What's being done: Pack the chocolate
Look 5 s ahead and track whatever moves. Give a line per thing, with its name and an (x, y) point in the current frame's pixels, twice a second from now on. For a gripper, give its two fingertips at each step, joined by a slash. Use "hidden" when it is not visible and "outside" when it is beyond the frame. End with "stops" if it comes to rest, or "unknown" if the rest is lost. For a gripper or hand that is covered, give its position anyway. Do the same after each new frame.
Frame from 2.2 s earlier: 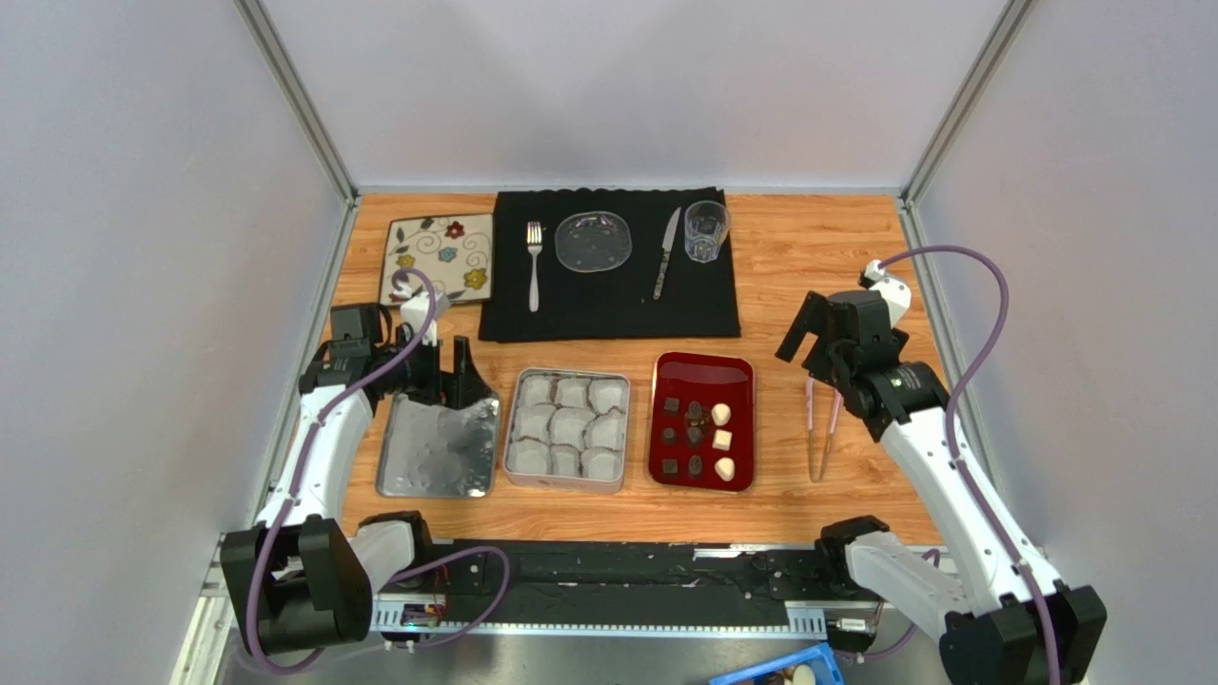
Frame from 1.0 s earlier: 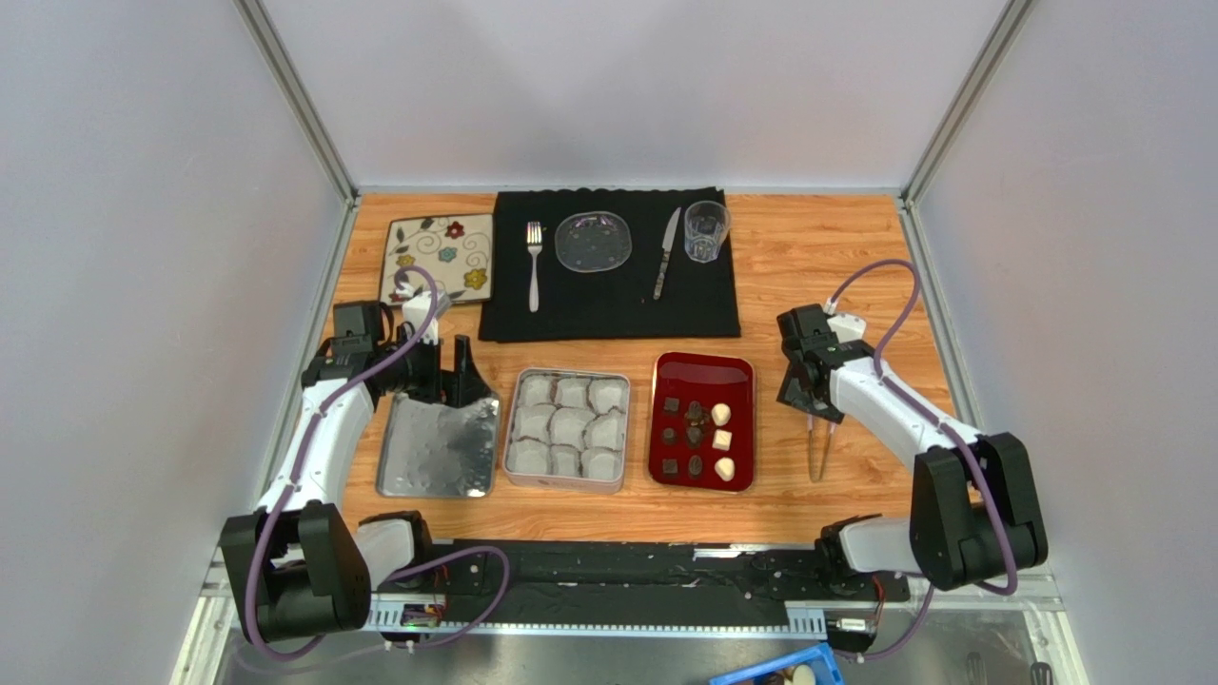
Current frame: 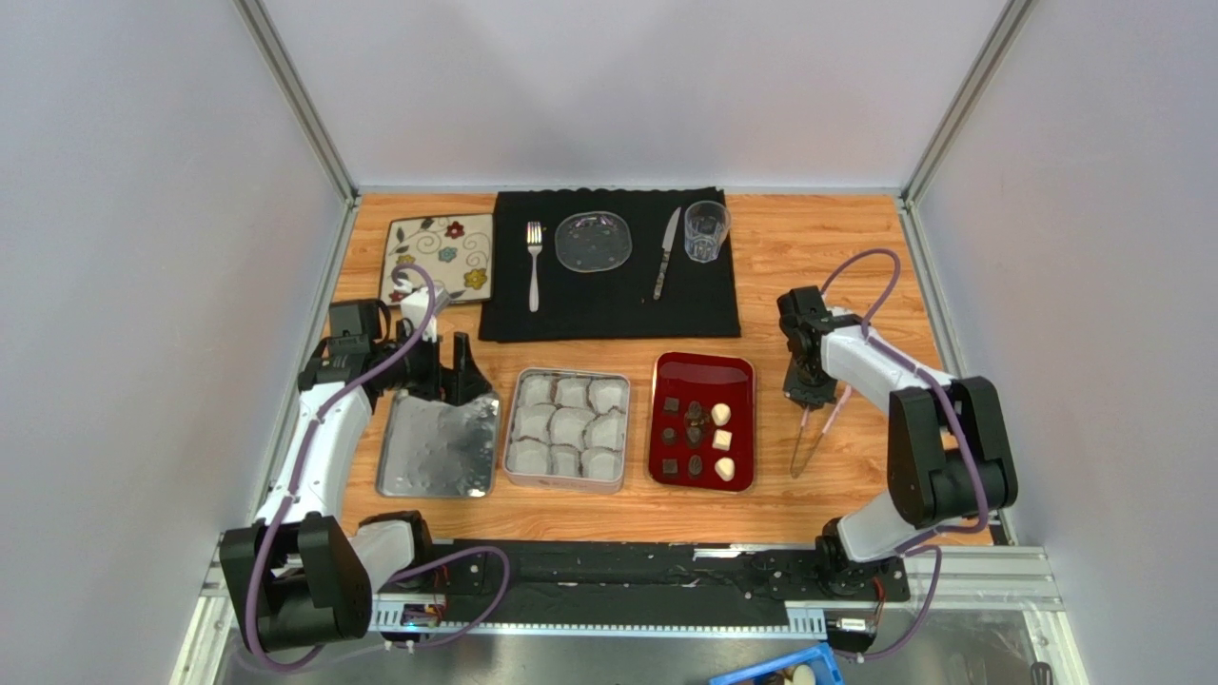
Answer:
pink-tipped metal tongs: (813, 422) (743, 375) (628, 448) (600, 440) (579, 429) (579, 429) (576, 430) (571, 411) (567, 358) (565, 308) (565, 321)
robot's left gripper: (453, 375)/(489, 385) (491, 366)/(510, 391) (512, 351)/(516, 388) (531, 387)/(530, 405) (532, 392)/(531, 409) (533, 392)/(531, 418) (533, 403)/(532, 409) (533, 408)/(533, 408) (532, 340)/(532, 340) (517, 303)/(517, 303) (518, 317)/(518, 317)
robot's right gripper: (807, 404)/(808, 404) (727, 352)/(727, 352) (604, 443)/(604, 443) (571, 433)/(571, 433) (556, 429)/(556, 429) (555, 430)/(555, 430) (550, 430)/(550, 430) (548, 429)/(553, 414) (626, 378)/(649, 343) (625, 365)/(647, 338) (602, 337)/(610, 316)

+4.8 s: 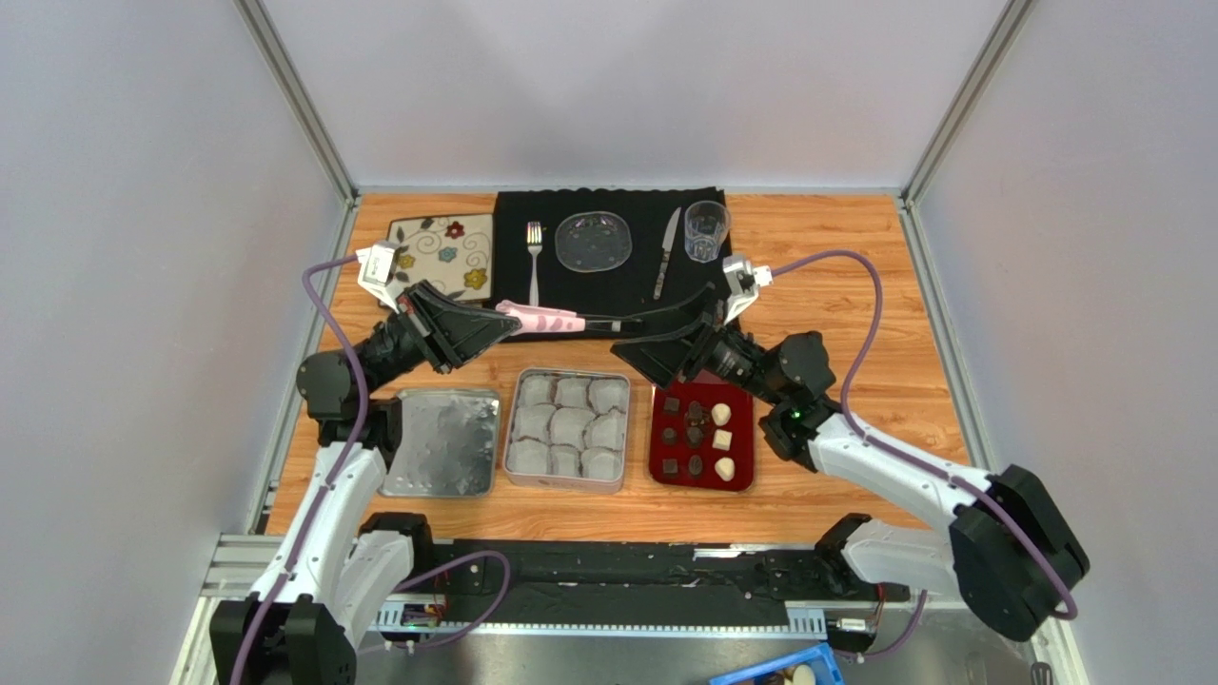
pink-tipped metal tongs: (565, 320) (566, 325) (567, 331) (568, 333) (570, 336) (603, 349) (672, 363) (721, 382) (718, 386) (708, 386) (702, 385)
robot's left gripper: (518, 316)/(518, 316) (518, 322)/(518, 322) (518, 327)/(518, 327) (518, 328)/(518, 328) (516, 331)/(516, 331) (520, 332)/(520, 336) (509, 311)/(521, 317) (491, 389)/(504, 394) stops
robot's right gripper: (612, 343)/(623, 319) (594, 331)/(596, 314) (586, 329)/(585, 316) (579, 338)/(580, 329) (582, 337)/(582, 330) (605, 350)/(607, 345) (652, 355)/(659, 352) (713, 382)/(721, 381) (703, 390)/(720, 386) (692, 389)/(708, 385) (687, 391)/(703, 386)

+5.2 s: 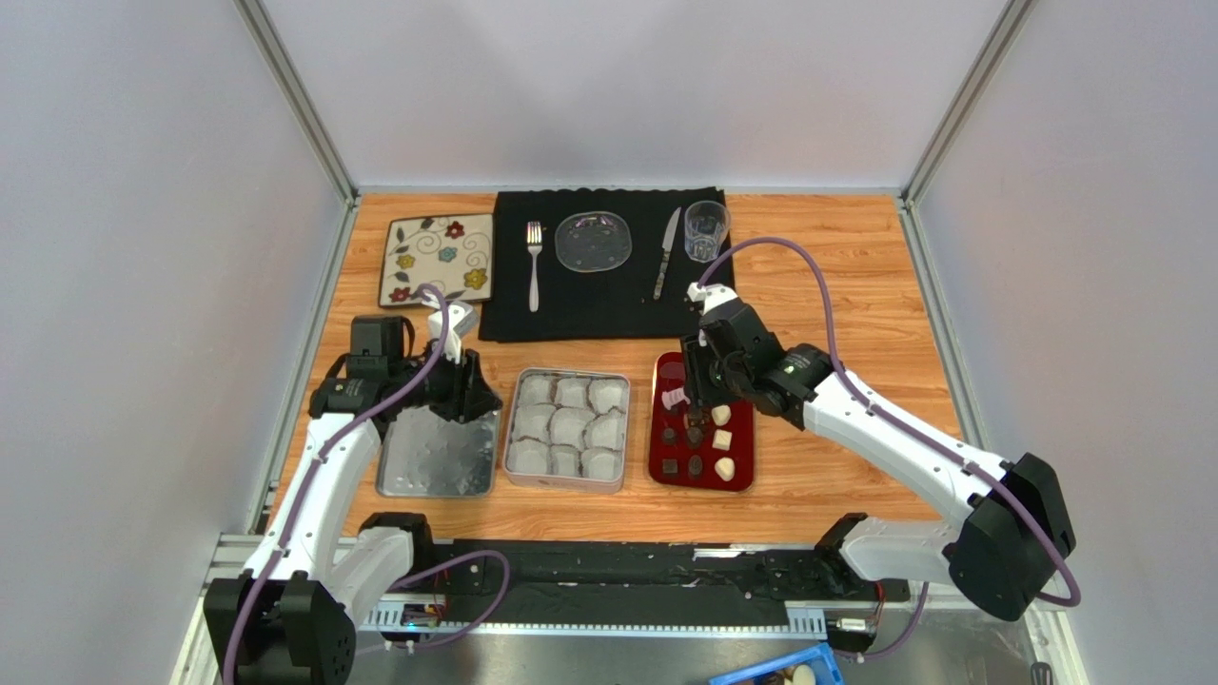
pink-tipped metal tongs: (700, 384) (693, 386) (693, 371) (666, 357) (639, 357) (625, 360) (592, 370) (579, 372) (575, 374) (604, 371) (648, 378)
dark square chocolate: (672, 405) (672, 405) (667, 389) (633, 373) (602, 373) (591, 377) (561, 391) (550, 396) stops
robot's left gripper: (490, 395)/(502, 402) (490, 396)/(502, 402) (489, 397)/(501, 403) (479, 416)/(489, 421) (497, 430)/(505, 435) (512, 437)/(521, 444) (477, 403)/(492, 410) stops
robot's right gripper: (686, 391)/(702, 386) (680, 394)/(696, 390) (681, 390)/(693, 386) (658, 356)/(669, 351) (625, 364)/(636, 359) (614, 364)/(624, 358) (580, 376)/(590, 370) (566, 377)/(576, 372) (562, 378)/(576, 371) (566, 371)/(577, 365) (647, 386)/(660, 379)

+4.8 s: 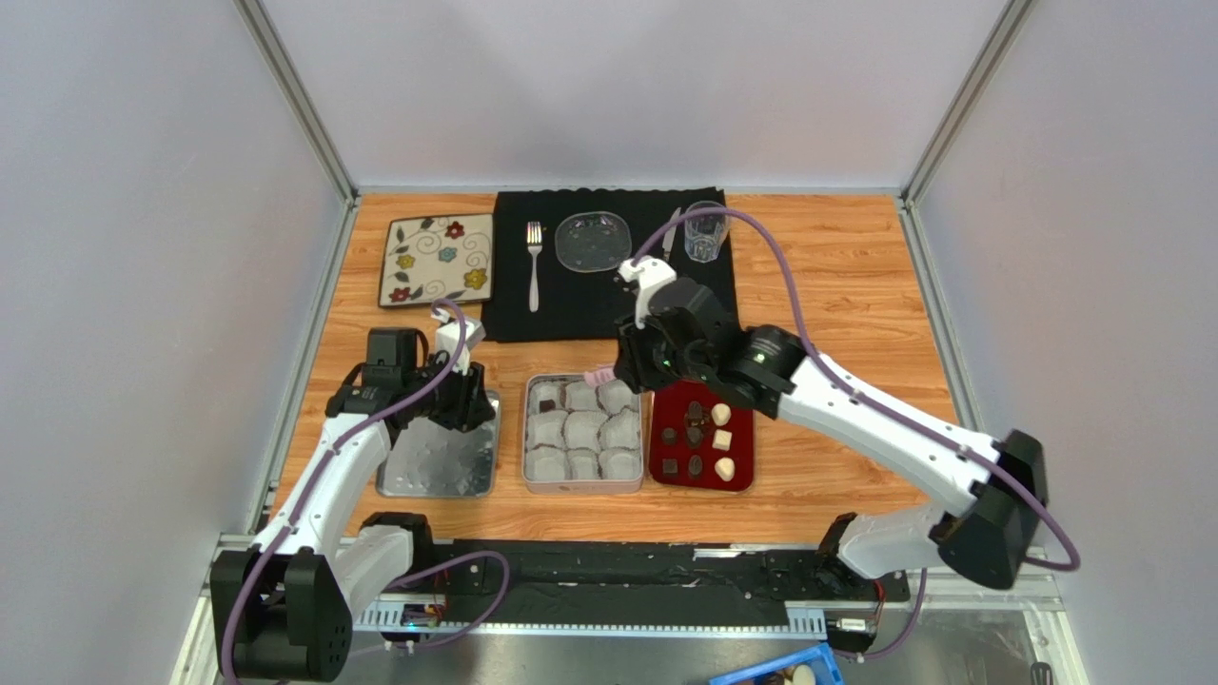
pink-tipped metal tongs: (632, 367) (682, 401) (701, 419) (702, 411) (702, 406) (702, 383) (705, 377) (701, 378) (697, 377) (695, 379) (683, 362)
dark rounded chocolate: (695, 409) hidden hidden hidden (678, 401) (678, 405) (678, 405) (678, 405) (678, 405) (677, 405) (657, 388)
robot's right gripper: (617, 371)/(629, 365) (681, 414)/(696, 408) (686, 421)/(707, 414) (681, 416)/(693, 412) (685, 411)/(695, 408) (685, 381)/(693, 379) (689, 378)/(697, 375) (688, 374)/(699, 371) (685, 371)/(698, 368) (681, 376)/(693, 373) (676, 361)/(686, 358)

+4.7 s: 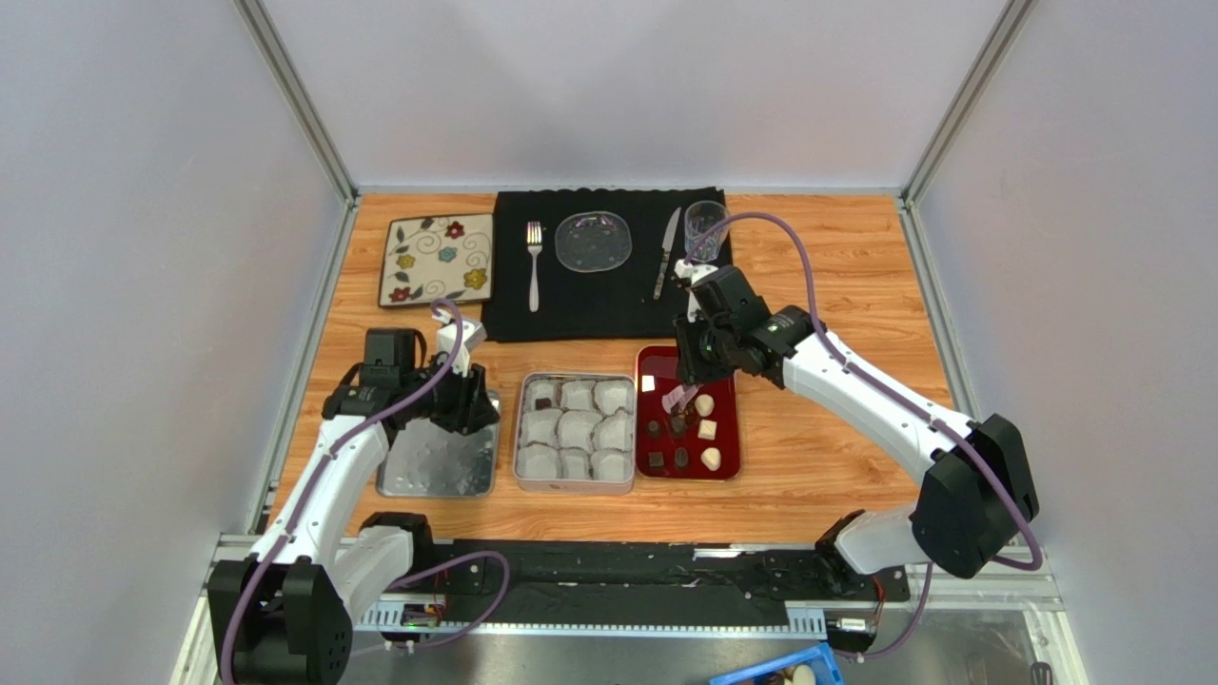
pink-tipped metal tongs: (695, 379) (672, 346) (625, 359) (606, 365) (603, 368) (614, 359) (656, 370) (707, 392) (698, 390) stops
dark rounded chocolate: (676, 405) (640, 371) (596, 386) (581, 397) stops
robot's right gripper: (680, 375)/(689, 372) (664, 333)/(673, 330) (602, 352)/(611, 348) (591, 358)/(600, 354) (588, 363)/(599, 358) (594, 353)/(602, 349) (649, 343)/(657, 340) (690, 386)/(698, 383) (681, 384)/(695, 379) stops

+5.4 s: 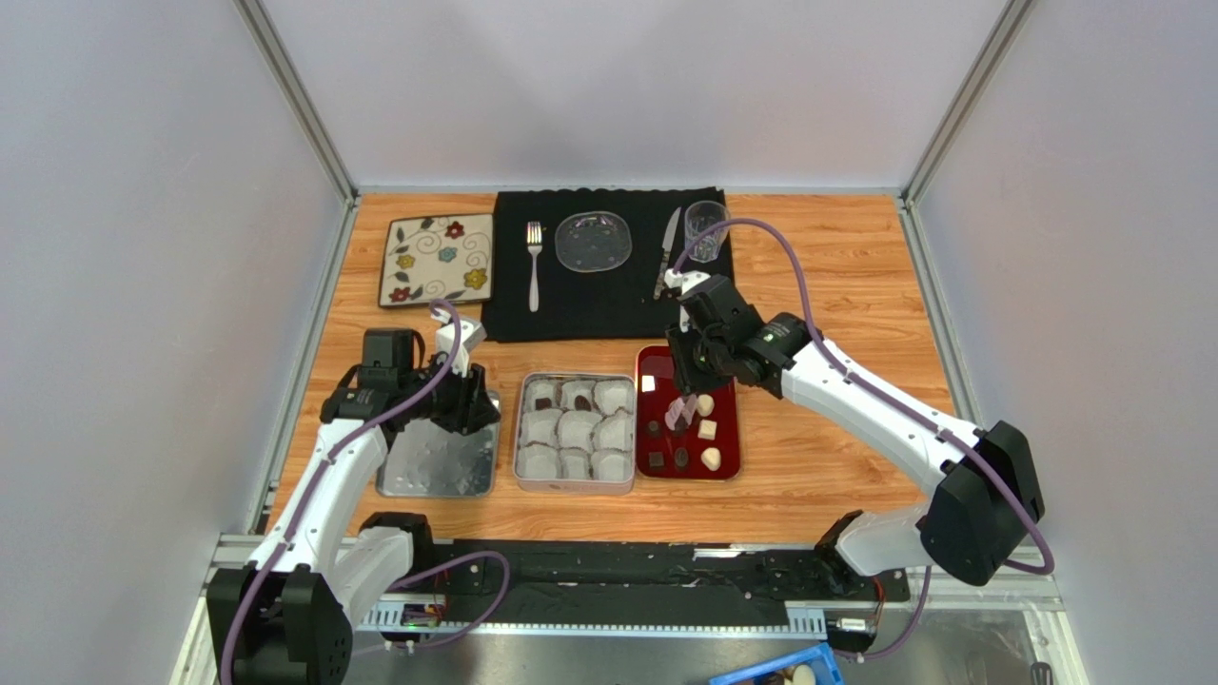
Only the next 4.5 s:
pink-tipped metal tongs: (691, 390) (671, 350) (647, 357) (635, 362) (634, 362) (662, 352) (703, 352) (724, 370) stops
brown chocolate: (679, 424) (648, 383) (626, 389) (617, 395) stops
robot's right gripper: (678, 382)/(688, 379) (655, 334)/(665, 330) (628, 349)/(638, 345) (622, 347)/(632, 343) (619, 347)/(633, 341) (644, 332)/(654, 329) (693, 340)/(703, 338) (711, 356)/(723, 354) stops

